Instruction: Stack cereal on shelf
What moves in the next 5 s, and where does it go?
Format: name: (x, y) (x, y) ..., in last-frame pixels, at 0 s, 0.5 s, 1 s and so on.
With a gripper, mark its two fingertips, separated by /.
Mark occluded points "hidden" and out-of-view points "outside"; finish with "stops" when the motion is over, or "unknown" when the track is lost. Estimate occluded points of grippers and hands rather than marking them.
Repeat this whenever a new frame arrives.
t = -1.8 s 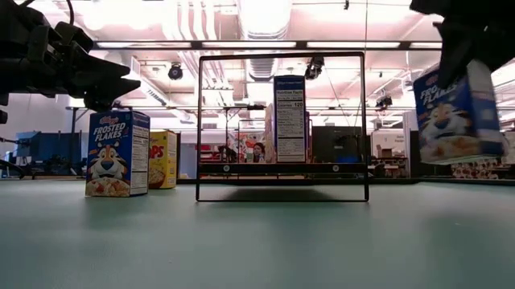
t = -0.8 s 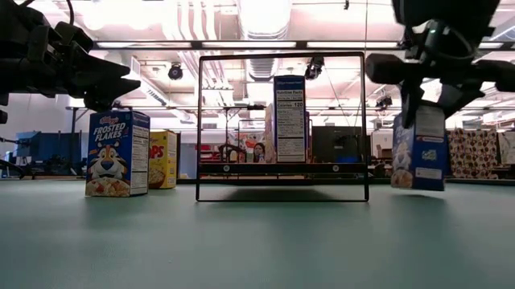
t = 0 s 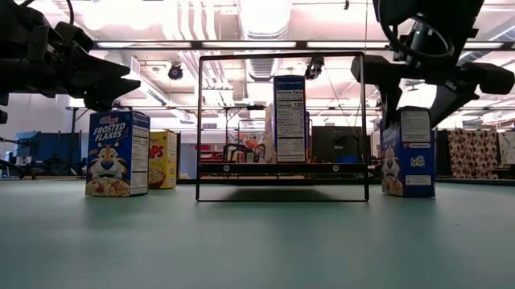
blue Frosted Flakes box: (408, 152) (408, 152) (408, 152) (408, 152) (407, 152) (397, 136) (381, 117) (365, 110) (348, 109) (334, 108) (330, 112)
robot's right gripper: (385, 138)/(423, 142) (388, 126)/(438, 132) (383, 135)/(434, 139) (377, 139)/(422, 143) (384, 140)/(415, 143) (377, 126)/(401, 129) (367, 105)/(391, 107) (342, 94)/(365, 96) (326, 98)/(349, 100) (317, 101)/(342, 103) (310, 102)/(334, 105)

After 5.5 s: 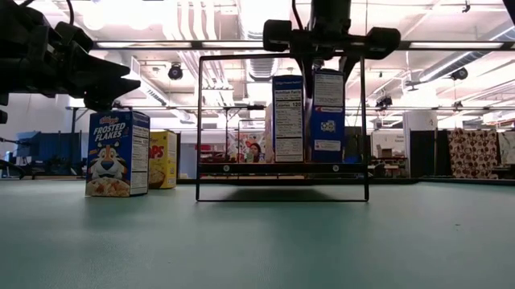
robot's right gripper: (309, 105)/(333, 108) (309, 106)/(333, 109) (305, 106)/(337, 110) (307, 89)/(346, 96) (334, 65)/(366, 72) (355, 62)/(376, 78) (356, 69)/(365, 90) (366, 64)/(364, 83) (370, 83)/(370, 99) stops

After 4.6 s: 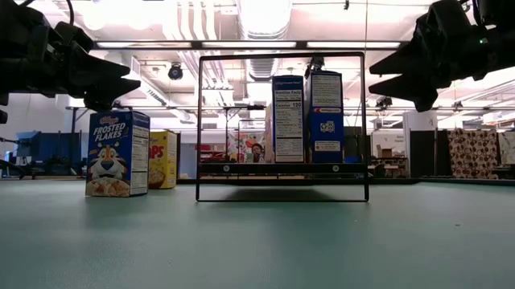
yellow Corn Pops box: (157, 159) (157, 159) (157, 159) (157, 159) (157, 159) (157, 159) (157, 159) (157, 159) (157, 159) (158, 159) (170, 151)
robot's left gripper: (138, 84)/(129, 73) (139, 84)/(129, 73) (141, 99)/(142, 88) (139, 93)/(144, 80) (149, 106)/(161, 95) (139, 111)/(157, 106) (141, 122)/(172, 119) (143, 123)/(174, 121) (146, 141)/(176, 138) (150, 155)/(173, 153) (166, 143)/(184, 138)

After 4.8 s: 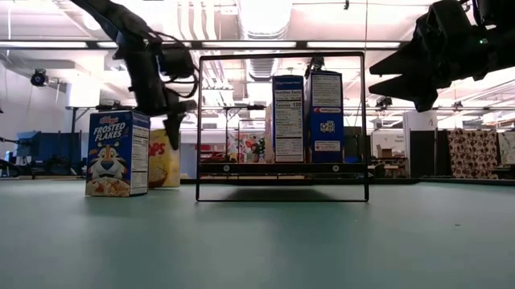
yellow Corn Pops box: (160, 158) (185, 140) (210, 123) (228, 120) (240, 126) (245, 127) (246, 128) stops
robot's left gripper: (155, 152)/(174, 149) (184, 128)/(198, 122) (216, 105)/(219, 99) (236, 112)/(239, 104) (247, 120)/(248, 115) (253, 118)/(252, 114) (252, 120)/(253, 114) (252, 121)/(253, 114) (253, 121)/(257, 113) (250, 113)/(252, 104) (213, 87)/(211, 70)

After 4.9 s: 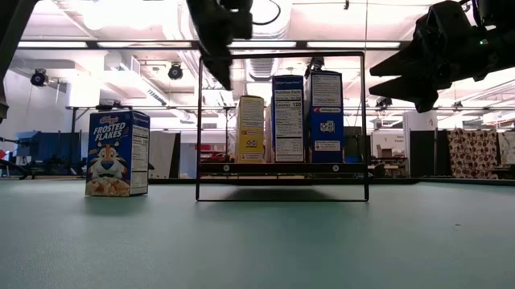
blue Frosted Flakes box: (117, 154) (117, 154) (117, 154) (118, 154) (119, 154) (119, 154) (121, 154) (128, 152) (147, 138) (180, 111) (200, 107)
robot's left gripper: (229, 91)/(227, 77) (165, 90)/(181, 73) (117, 118)/(155, 106) (107, 129)/(150, 121) (113, 124)/(154, 115) (102, 124)/(146, 117) (105, 137)/(150, 130) (112, 141)/(145, 138) (136, 127)/(162, 120) (170, 103)/(187, 91) (192, 94)/(204, 81)

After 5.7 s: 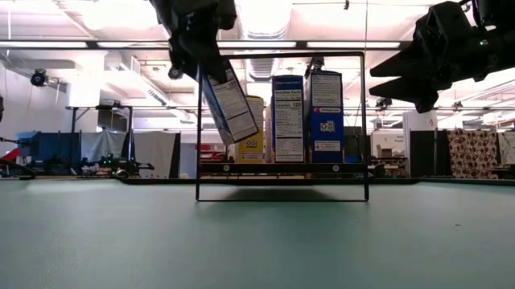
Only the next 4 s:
blue Frosted Flakes box: (227, 103) (226, 104) (227, 116) (232, 120) stops
robot's left gripper: (218, 92)/(222, 81) (221, 95)/(220, 83) (221, 96)/(222, 81) (230, 95)/(232, 78) (233, 93)/(234, 74) (237, 91)/(237, 73) (220, 78)/(229, 54) (204, 88)/(241, 64) (215, 101)/(256, 80)

